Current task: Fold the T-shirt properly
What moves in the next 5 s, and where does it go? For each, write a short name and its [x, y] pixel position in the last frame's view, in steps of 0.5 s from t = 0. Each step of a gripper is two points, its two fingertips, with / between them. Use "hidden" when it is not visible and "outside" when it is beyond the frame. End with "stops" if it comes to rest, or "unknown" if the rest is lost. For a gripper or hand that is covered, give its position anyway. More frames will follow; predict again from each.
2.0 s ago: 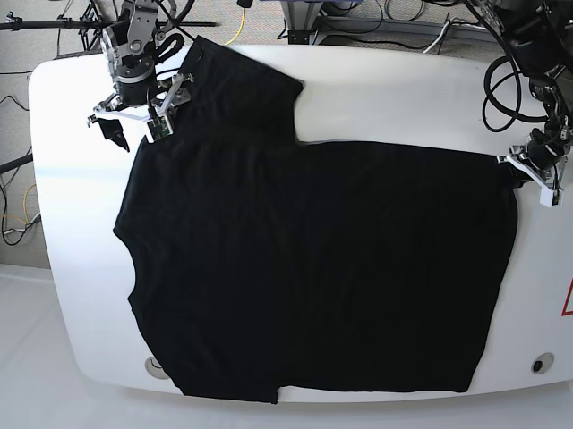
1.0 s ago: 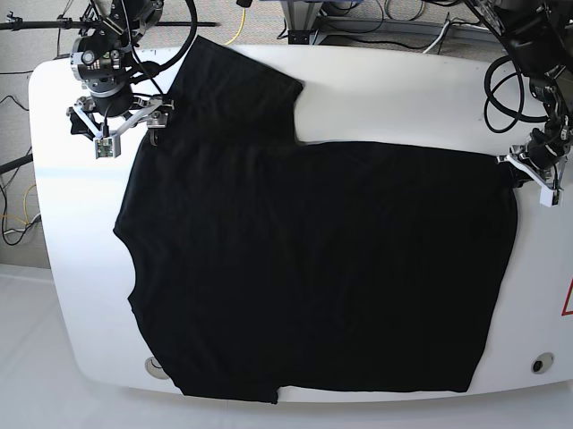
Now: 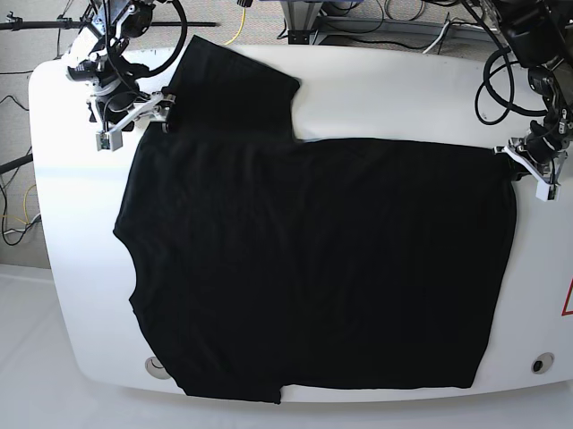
black T-shirt: [304, 248] [304, 248] [304, 245] [304, 240] [303, 234] [302, 225] [301, 216] [296, 223] [295, 239] [297, 255] [301, 268]
robot's left gripper: [508, 177]/[507, 177] [509, 177]/[507, 177] [509, 177]/[507, 177] [509, 177]/[507, 177] [514, 172]/[513, 172] [521, 168]/[519, 168] [522, 153]/[521, 153] [520, 157]/[519, 157] [524, 185]/[522, 185] [529, 213]/[528, 213] [535, 234]/[533, 234]
robot's right gripper: [172, 131]/[132, 129] [181, 141]/[145, 138] [191, 146]/[157, 146] [172, 142]/[171, 142] [153, 137]/[152, 137] [148, 120]/[147, 120] [148, 103]/[147, 103] [125, 134]/[124, 134] [122, 155]/[121, 155] [126, 186]/[125, 186] [131, 218]/[130, 218]

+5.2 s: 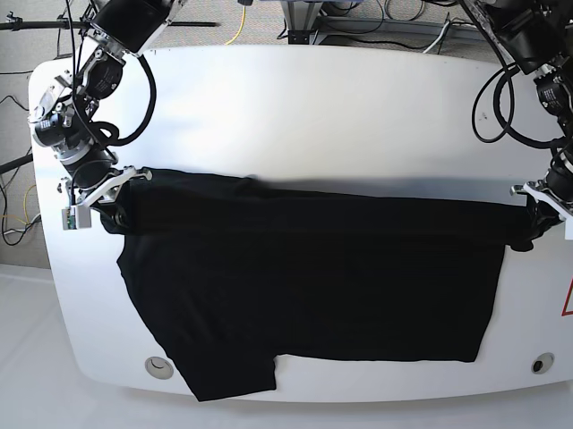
robot's left gripper: [532, 239]/[531, 239] [532, 231]/[531, 231] [536, 234]/[535, 234] [532, 239]/[531, 239] [531, 242]/[530, 242] [532, 242]/[531, 242] [549, 236]/[517, 246] [564, 249]/[531, 258] [567, 238]/[531, 245] [551, 229]/[516, 237] [543, 230]/[510, 239]
robot's right gripper: [130, 224]/[129, 225] [142, 233]/[141, 233] [150, 233]/[149, 233] [144, 234]/[143, 234] [149, 231]/[148, 231] [157, 234]/[147, 234] [171, 224]/[127, 229] [158, 239]/[113, 245] [160, 211]/[115, 218] [163, 192]/[119, 200] [163, 191]/[119, 199]

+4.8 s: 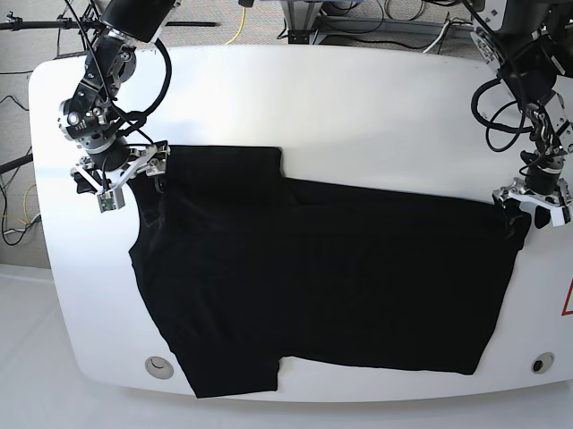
robot's left gripper: [541, 229]/[507, 238] [542, 235]/[510, 245] [540, 232]/[506, 243] [533, 241]/[529, 243] [529, 238]/[528, 238] [528, 234]/[528, 235] [528, 233]/[527, 233] [528, 232]/[527, 233] [527, 232]/[526, 232] [519, 233]/[519, 233] [518, 224]/[517, 224]
robot's right gripper: [163, 192]/[119, 199] [163, 191]/[119, 199] [162, 191]/[118, 199] [164, 185]/[120, 191] [165, 180]/[121, 186] [165, 180]/[121, 185] [169, 179]/[122, 186] [171, 188]/[127, 192] [163, 194]/[133, 196] [157, 190]/[150, 191] [157, 188]/[150, 188]

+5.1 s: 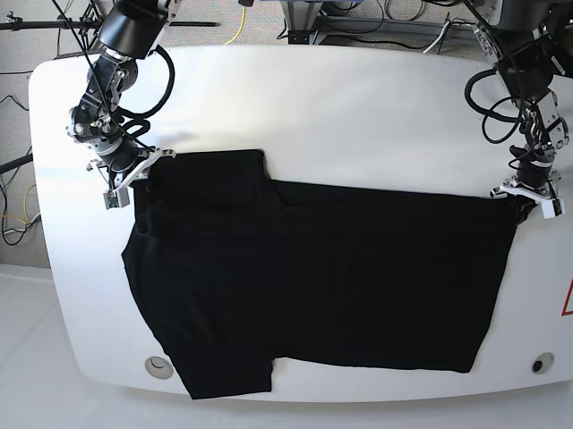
black T-shirt: [304, 269] [304, 269] [304, 269] [304, 269] [304, 269] [304, 268] [304, 267] [304, 264] [307, 253] [310, 239] [314, 228]
robot's left gripper: [518, 225]/[517, 225] [520, 226]/[505, 229] [535, 237]/[503, 243] [534, 237]/[502, 243] [523, 236]/[491, 243] [523, 236]/[490, 242] [499, 234]/[496, 235] [499, 234]/[496, 234] [501, 216]/[498, 216] [499, 184]/[496, 184] [497, 155]/[494, 155]
robot's right gripper: [157, 188]/[150, 188] [157, 188]/[151, 188] [157, 187]/[151, 188] [157, 187]/[151, 188] [157, 187]/[151, 188] [157, 187]/[151, 188] [157, 184]/[150, 185] [157, 182]/[150, 182] [160, 168]/[153, 169] [163, 152]/[156, 153] [164, 139]/[157, 140]

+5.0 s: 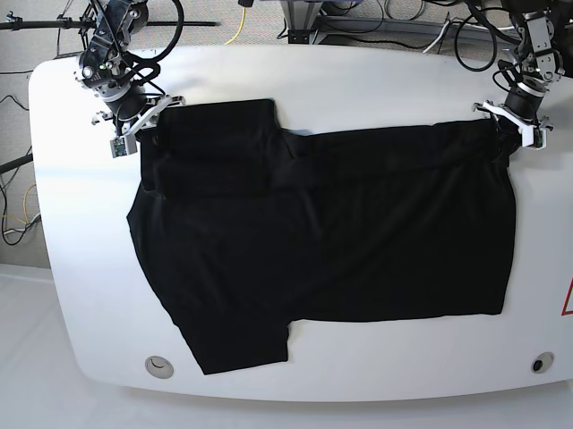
black T-shirt: [314, 228] [319, 210] [307, 200] [305, 199] [304, 196] [305, 188] [307, 179] [307, 176] [314, 177] [319, 176] [311, 178]
robot's left gripper: [497, 155]/[494, 155] [513, 144]/[510, 143] [513, 147]/[511, 147] [512, 152]/[509, 151] [513, 143]/[510, 142] [514, 136]/[511, 136] [515, 122]/[512, 122] [513, 121]/[511, 120] [525, 124]/[522, 124] [544, 123]/[519, 123] [539, 134]/[513, 133]
robot's right gripper: [164, 139]/[157, 140] [159, 123]/[152, 124] [137, 110]/[131, 110] [138, 99]/[131, 99] [138, 96]/[131, 96] [142, 87]/[135, 87] [139, 77]/[133, 76] [138, 73]/[132, 72] [147, 76]/[126, 73] stops

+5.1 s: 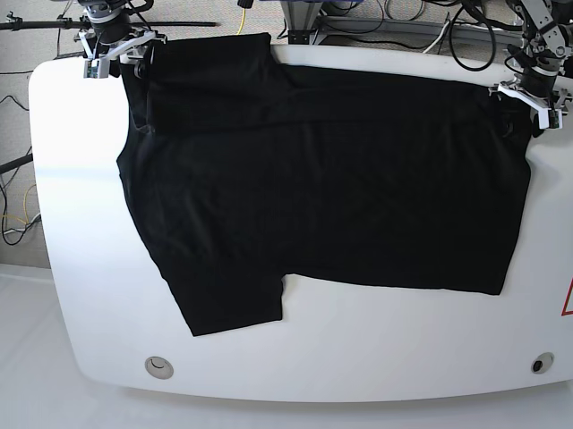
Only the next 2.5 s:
robot's left gripper: [536, 136]/[509, 135] [543, 148]/[515, 145] [562, 155]/[532, 153] [571, 170]/[540, 167] outside/[544, 182] [564, 217]/[532, 213]
robot's right gripper: [142, 73]/[120, 71] [138, 69]/[113, 67] [135, 71]/[110, 70] [129, 96]/[96, 95] [122, 108]/[89, 107] [127, 168]/[92, 171]

